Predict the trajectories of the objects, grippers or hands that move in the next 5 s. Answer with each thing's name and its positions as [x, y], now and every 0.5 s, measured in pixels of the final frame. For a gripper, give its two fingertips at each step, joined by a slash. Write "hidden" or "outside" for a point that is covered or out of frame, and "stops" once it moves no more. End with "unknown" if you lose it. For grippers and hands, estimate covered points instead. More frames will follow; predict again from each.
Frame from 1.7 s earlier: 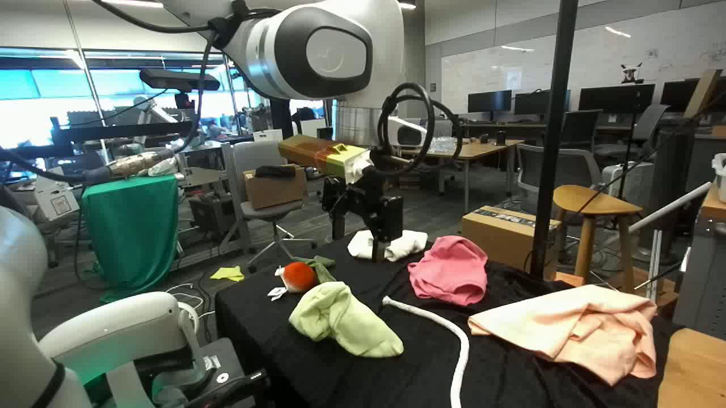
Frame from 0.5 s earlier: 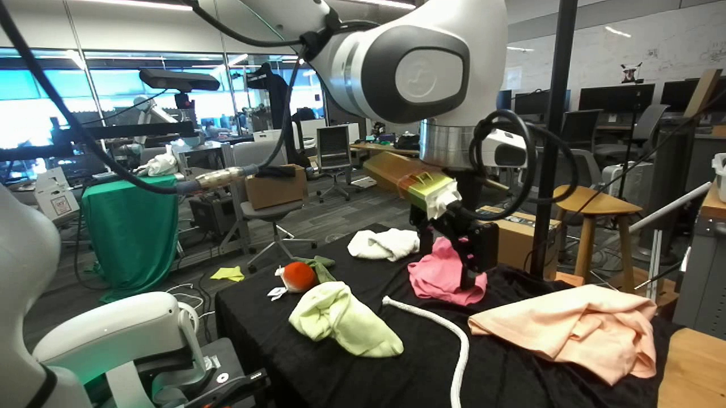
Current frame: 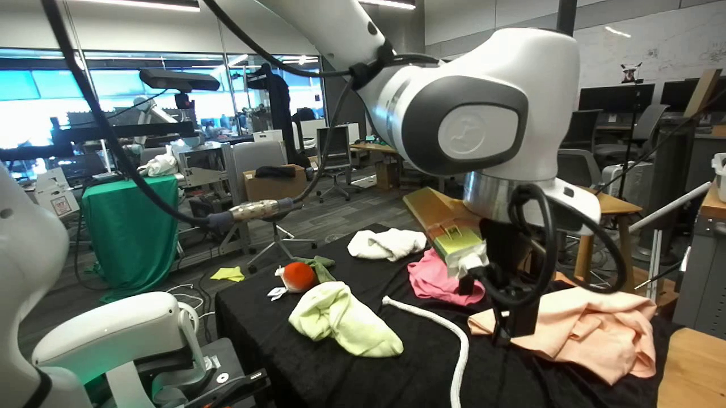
gripper: [500, 343]/[466, 297] [517, 406]/[494, 343] outside/[511, 392] outside outside outside outside/[535, 406] outside/[531, 382] outside/[522, 377] outside/[507, 377] outside/[499, 373]

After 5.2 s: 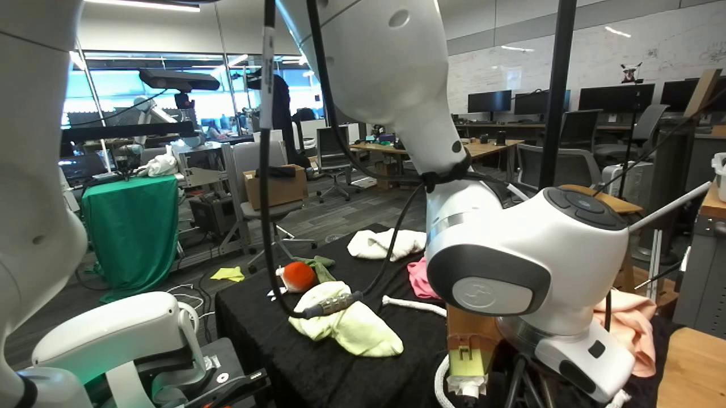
white rope: [461, 368] [461, 368] [461, 368] [461, 368] [465, 367] [472, 364] [478, 360] [471, 339] [449, 297] [417, 258] [401, 218]
gripper: outside/[498, 374] outside/[497, 377] outside/[498, 382] outside/[499, 406] outside outside [486, 395]/[484, 388] [488, 362]/[484, 357] [454, 289]/[450, 286] [427, 227]/[423, 226] [417, 178]/[412, 177]

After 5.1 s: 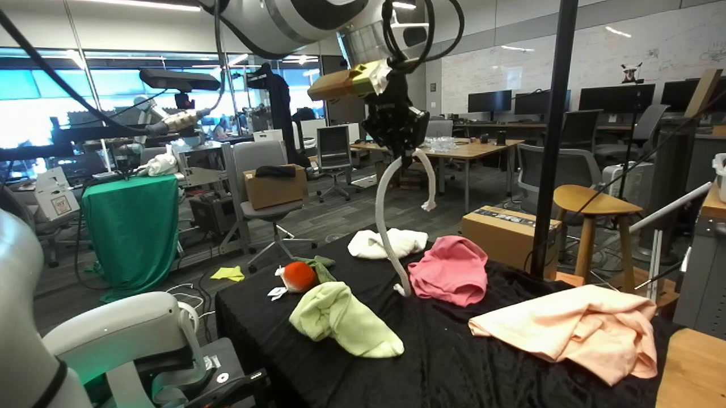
white rope: [398, 207] [362, 200] [320, 208] [300, 221] [296, 245] [303, 274] [311, 285] stops
gripper: [410, 167]/[406, 166] [374, 146]/[370, 146] [318, 155]/[314, 155] [290, 174]/[286, 174] [298, 201]/[294, 200] [307, 243]/[304, 242] [319, 264]/[316, 262] [334, 262]/[323, 257] [354, 254]/[328, 244] [381, 243]/[352, 238] [405, 229]/[374, 225]

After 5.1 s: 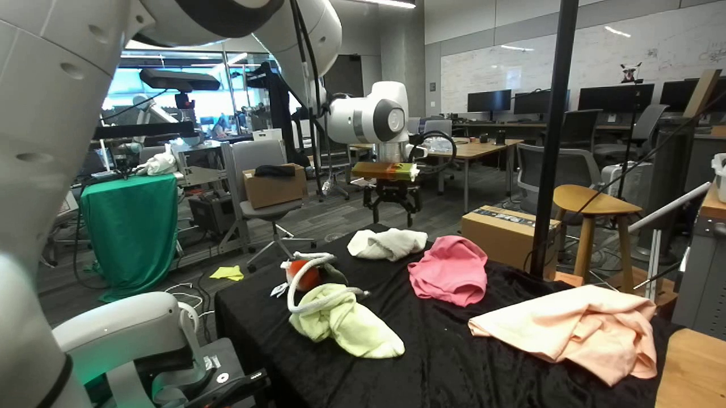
white towel: [387, 244] [387, 244] [387, 244] [387, 244] [387, 244] [388, 240] [390, 236] [381, 232] [353, 227] [325, 233] [312, 250]
gripper: [410, 226]/[378, 223] [418, 225]/[387, 222] [421, 238]/[393, 235] [418, 245]/[391, 241] [414, 244]/[389, 240] [402, 247]/[392, 245] [396, 232]/[394, 231] [385, 214]/[382, 214] [354, 198]/[351, 198] [320, 197]/[317, 196] [303, 228]/[300, 227]

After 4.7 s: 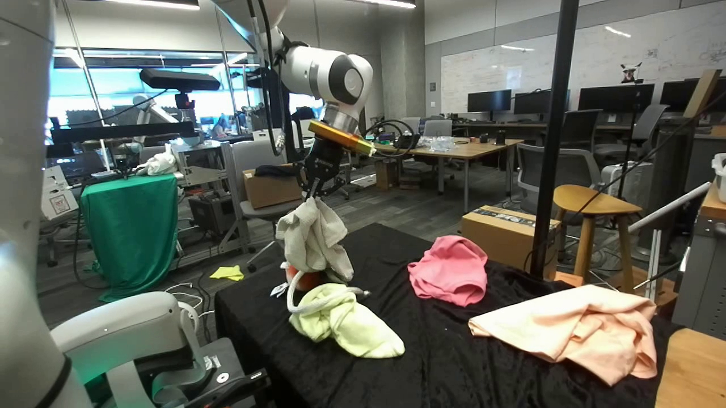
white towel: [313, 238] [312, 259] stops
gripper: [310, 209]/[307, 208] [299, 243]/[297, 242] [295, 260]/[292, 259] [308, 255]/[288, 246] [324, 241]/[293, 225] [353, 234]/[320, 219] [381, 237]/[344, 224] [381, 264]/[343, 254] [381, 299]/[343, 289] [374, 316]/[336, 306] [362, 303]/[329, 293]

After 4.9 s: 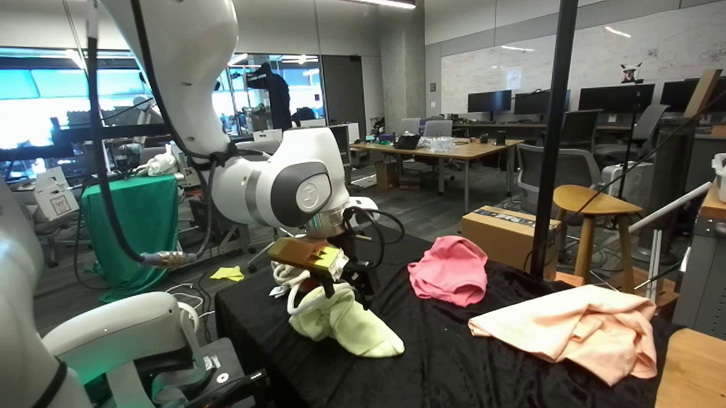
white rope: [312, 289] [309, 291] [307, 294] [307, 294] [307, 293] [306, 288] [303, 281] [301, 274] [301, 276] stops
white towel: [314, 262] [314, 262] [314, 264] [314, 265] [314, 265] [308, 264] [299, 262] [289, 260] stops
light green towel: [344, 322] [344, 322] [344, 324] [345, 325] [342, 320] [336, 310] [329, 297] [323, 284] stops
gripper: [366, 305]/[331, 295] [354, 301]/[322, 291] [350, 311]/[319, 299] [348, 314]/[326, 305] [340, 309]/[337, 307] [334, 294]/[331, 293] [315, 271]/[312, 270] [316, 254]/[313, 254] [333, 266]/[322, 263] [348, 267]/[320, 260] [359, 253]/[328, 246]

